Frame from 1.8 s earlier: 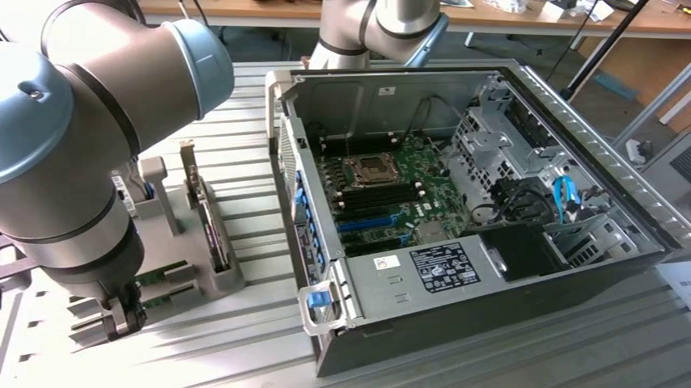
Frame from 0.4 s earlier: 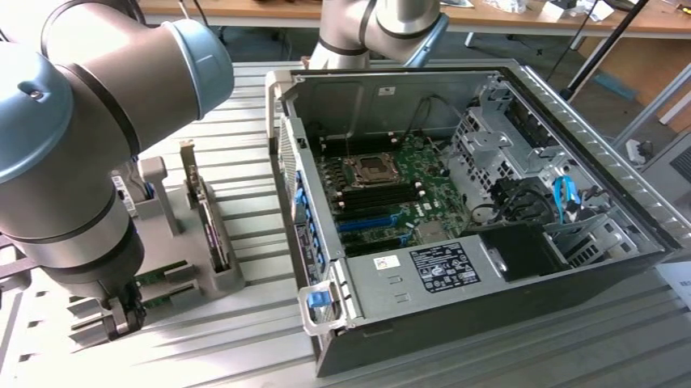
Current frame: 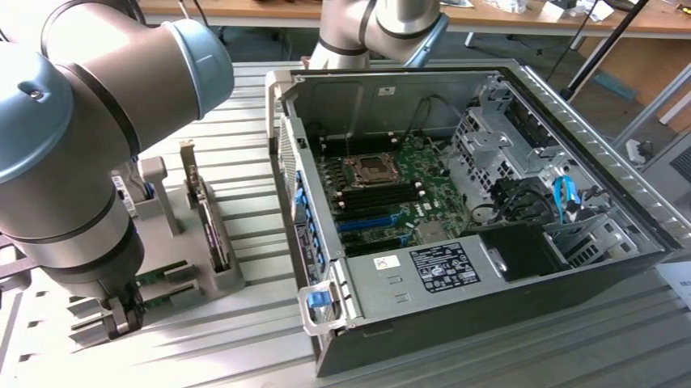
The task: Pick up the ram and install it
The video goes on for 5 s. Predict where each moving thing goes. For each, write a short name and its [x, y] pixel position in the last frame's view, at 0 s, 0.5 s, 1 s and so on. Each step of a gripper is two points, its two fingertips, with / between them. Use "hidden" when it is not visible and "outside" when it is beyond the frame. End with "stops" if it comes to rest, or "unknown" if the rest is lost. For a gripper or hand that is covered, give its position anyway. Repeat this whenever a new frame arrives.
green RAM stick: [134, 309] [134, 309] [134, 309] [134, 309] [133, 309] [132, 306] [129, 304] [127, 301] [123, 297] [120, 293] [116, 289]
gripper: [135, 302]/[138, 314] [136, 307]/[137, 309] [136, 307]/[137, 309] [136, 307]/[137, 309] [136, 306]/[136, 309] [134, 304]/[135, 306] [133, 302]/[133, 305] [129, 298]/[129, 300] [127, 295]/[127, 298] [123, 291]/[124, 293] [119, 287]/[120, 289]

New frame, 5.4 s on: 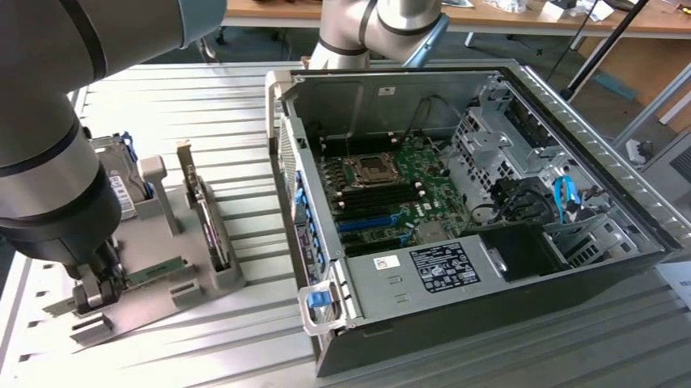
green RAM stick: [113, 287] [110, 283] [107, 279] [103, 275] [99, 270] [93, 263] [85, 254] [78, 246] [70, 232] [62, 218] [57, 206]
gripper: [117, 283]/[117, 286] [114, 280]/[114, 282] [111, 277]/[112, 280] [108, 272]/[108, 275] [103, 267]/[104, 270] [99, 261]/[99, 264] [92, 253]/[93, 256] [84, 244]/[85, 247] [68, 224]/[69, 227] [57, 210]/[58, 213] [50, 201]/[50, 204]

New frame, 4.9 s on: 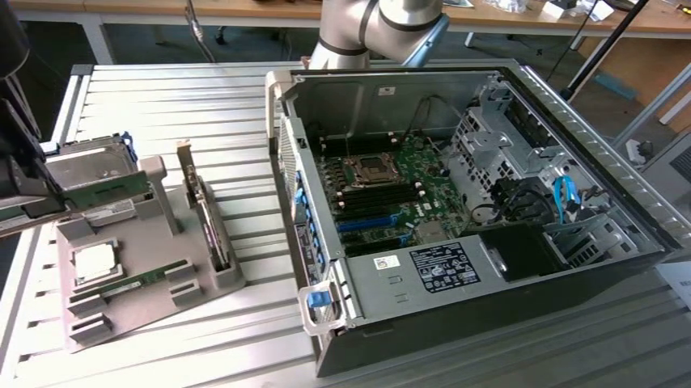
green RAM stick: [56, 207] [59, 204] [62, 200] [64, 197] [77, 195] [93, 194] [109, 192] [124, 191] [137, 189] [148, 188] [160, 186]
gripper: [51, 203]/[52, 206] [44, 194]/[44, 197] [44, 194]/[44, 197] [53, 192]/[54, 196] [72, 190]/[73, 194] [95, 188]/[96, 191] [116, 186]/[117, 189] [131, 184]/[132, 187] [144, 183]/[145, 186] [154, 182]/[155, 185] [163, 181]/[164, 184]

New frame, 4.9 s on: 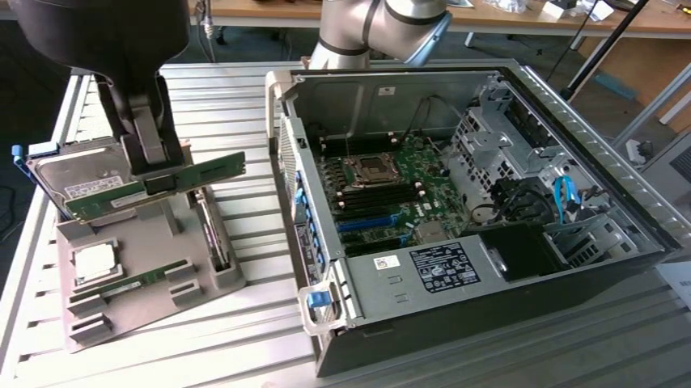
green RAM stick: [157, 186] [175, 185] [193, 184] [204, 183] [214, 182] [226, 181] [240, 179] [254, 178] [269, 177] [284, 176] [299, 175]
gripper: [161, 181]/[162, 184] [174, 179]/[175, 183] [197, 177]/[198, 180] [209, 176]/[210, 179] [217, 175]/[219, 178] [228, 174]/[229, 177] [245, 172]/[246, 175] [261, 170]/[262, 173] [276, 169]/[278, 171] [289, 167]/[291, 170] [303, 166]/[304, 169]

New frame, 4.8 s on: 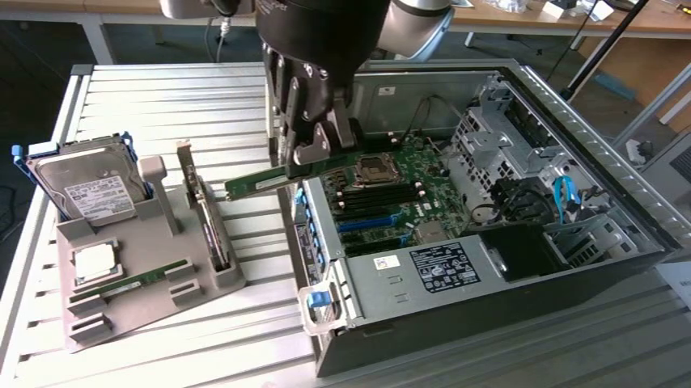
green RAM stick: [295, 176] [304, 174] [313, 173] [320, 172] [332, 170] [344, 167] [359, 164] [366, 164] [376, 162] [384, 161] [394, 159]
gripper: [297, 167]/[299, 169] [312, 165]/[314, 168] [315, 165]/[317, 168] [323, 164]/[324, 167] [337, 162]/[338, 165] [346, 161]/[347, 163] [357, 159]/[358, 161] [371, 157]/[372, 159] [380, 156]/[381, 158] [388, 155]/[389, 157] [398, 154]/[399, 156]

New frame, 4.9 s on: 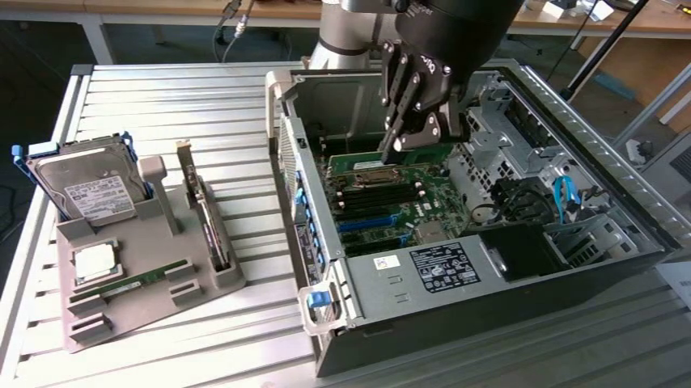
green RAM stick: [391, 160] [406, 158] [420, 157] [436, 155] [452, 154] [468, 153] [484, 151] [501, 150] stops
gripper: [395, 154]/[396, 157] [412, 152]/[414, 155] [425, 151]/[427, 154] [440, 150]/[441, 152] [458, 148]/[459, 151] [472, 147]/[474, 149] [486, 145]/[488, 148] [503, 144]/[504, 146] stops

